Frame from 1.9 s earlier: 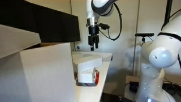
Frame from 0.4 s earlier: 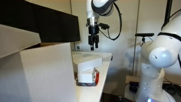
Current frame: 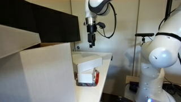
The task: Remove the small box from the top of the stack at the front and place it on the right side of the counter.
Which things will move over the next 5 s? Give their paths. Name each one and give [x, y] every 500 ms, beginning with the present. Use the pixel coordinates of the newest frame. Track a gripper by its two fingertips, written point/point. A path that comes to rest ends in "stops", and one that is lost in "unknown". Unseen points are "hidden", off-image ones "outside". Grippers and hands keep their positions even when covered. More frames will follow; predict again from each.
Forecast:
gripper: [94, 46]/[91, 48] [86, 45]/[87, 46] [81, 48]/[86, 48] [78, 54]/[87, 53] [77, 58]/[88, 58] [73, 61]/[83, 63] [71, 59]/[79, 62] [71, 53]/[78, 58] [80, 55]/[83, 60] [85, 55]/[88, 61] [88, 57]/[90, 63]

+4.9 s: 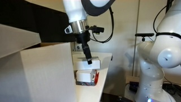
small white cardboard box: [86, 63] [86, 63] [86, 63] [86, 63] [85, 62] [84, 62] [84, 62] [85, 58] [87, 49] [91, 42] [95, 38]
gripper: [88, 57]/[90, 63] [88, 57]/[90, 63] [87, 56]/[89, 63] [87, 57]/[89, 63] [86, 56]/[87, 62] [87, 58]/[88, 64] [88, 61]/[90, 66] [86, 57]/[87, 61] [88, 47]/[86, 50] [95, 42]/[96, 44] [96, 37]/[98, 38]

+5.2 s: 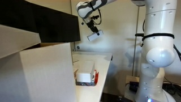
small white cardboard box: [95, 36] [98, 30] [101, 32] [97, 34] [95, 36] hidden hidden hidden hidden hidden hidden
gripper: [96, 34]/[99, 35] [98, 28]/[102, 28] [100, 30]/[104, 30] [97, 33]/[102, 31] [90, 34]/[95, 33] [87, 36]/[93, 36] [88, 38]/[93, 38] [84, 37]/[90, 37] [85, 37]/[91, 36] [88, 38]/[93, 37] [89, 38]/[95, 37]

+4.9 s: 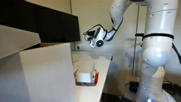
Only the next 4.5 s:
gripper: [89, 38]/[95, 37] [90, 38]/[95, 37] [90, 38]/[95, 37] [92, 38]/[94, 37] [100, 39]/[100, 39] [104, 41]/[104, 41] [102, 43]/[102, 43] [96, 40]/[96, 40] [93, 41]/[93, 41] [90, 42]/[93, 40]

